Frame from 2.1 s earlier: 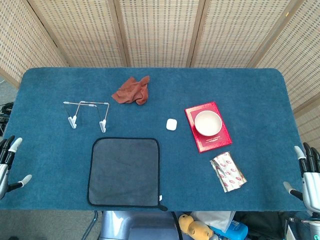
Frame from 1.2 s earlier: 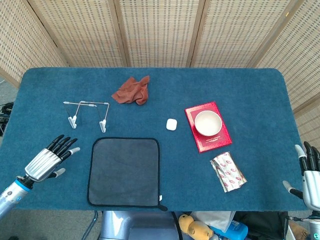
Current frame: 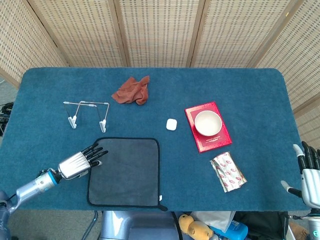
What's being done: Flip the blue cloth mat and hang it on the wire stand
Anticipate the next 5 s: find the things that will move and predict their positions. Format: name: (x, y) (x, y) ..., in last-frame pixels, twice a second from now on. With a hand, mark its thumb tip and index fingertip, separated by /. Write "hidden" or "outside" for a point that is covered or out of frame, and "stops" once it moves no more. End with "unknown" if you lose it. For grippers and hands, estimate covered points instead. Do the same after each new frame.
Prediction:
blue and gray cloth mat: (125, 173) (125, 173) (125, 173) (125, 173) (126, 173) (126, 173) (128, 173) (131, 173) (135, 172) (138, 172) (139, 172)
left robot hand: (89, 172)/(101, 164) (95, 170)/(104, 165) (98, 169)/(104, 166) (99, 169)/(105, 166) (100, 169)/(105, 166) (102, 169)/(106, 166) (106, 166)/(110, 164) (114, 164)/(118, 162) (125, 166)/(130, 164) (135, 166)/(139, 165) (146, 168)/(150, 167)
right robot hand: (282, 181)/(294, 145) (281, 182)/(293, 146) (281, 183)/(293, 146) (280, 184)/(292, 147) (280, 185)/(291, 148) (280, 185)/(291, 148) (281, 186)/(293, 149) (281, 186)/(294, 149) (282, 185)/(295, 148) (284, 185)/(298, 147) (286, 184)/(301, 146)

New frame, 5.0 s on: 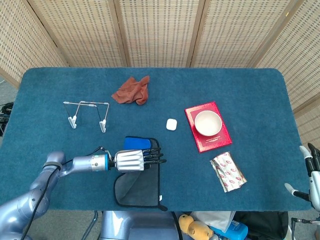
left robot hand: (146, 168)/(150, 167) (154, 169)/(158, 167) (151, 169)/(171, 165) (137, 172)/(157, 169) (121, 182)/(137, 179) (121, 186)/(135, 183) (126, 186)/(137, 183) (130, 187)/(139, 185) (140, 193)/(149, 191) (153, 200)/(164, 200) (156, 203)/(177, 201)

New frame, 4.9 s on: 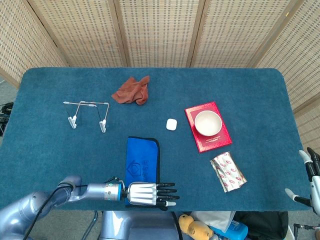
left robot hand: (157, 204)/(175, 203) (154, 197)/(181, 193) (150, 166)/(175, 151) (137, 145)/(150, 125) (133, 142)/(142, 125) (133, 143)/(141, 129) (133, 143)/(139, 132) (132, 144)/(136, 135) (131, 144)/(134, 138) (130, 146)/(131, 141) (130, 147)/(130, 143)

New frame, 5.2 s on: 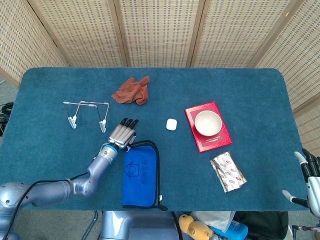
blue and gray cloth mat: (141, 174) (141, 167) (136, 148) (121, 117) (99, 99) (84, 95) (75, 101) (73, 110) (77, 114) (78, 116) (83, 112)
left robot hand: (130, 147)/(130, 143) (130, 139)/(131, 135) (124, 123)/(125, 118) (103, 101)/(104, 95) (79, 89)/(80, 83) (61, 87)/(60, 81) (49, 96)/(48, 90) (43, 113)/(42, 107) (49, 125)/(49, 119) (54, 130)/(55, 99) (46, 135)/(46, 96)
right robot hand: (283, 191)/(295, 152) (283, 191)/(295, 152) (283, 191)/(295, 152) (282, 192)/(294, 153) (281, 193)/(292, 154) (281, 193)/(292, 154) (279, 195)/(290, 155) (278, 196)/(288, 157) (278, 197)/(286, 158) stops

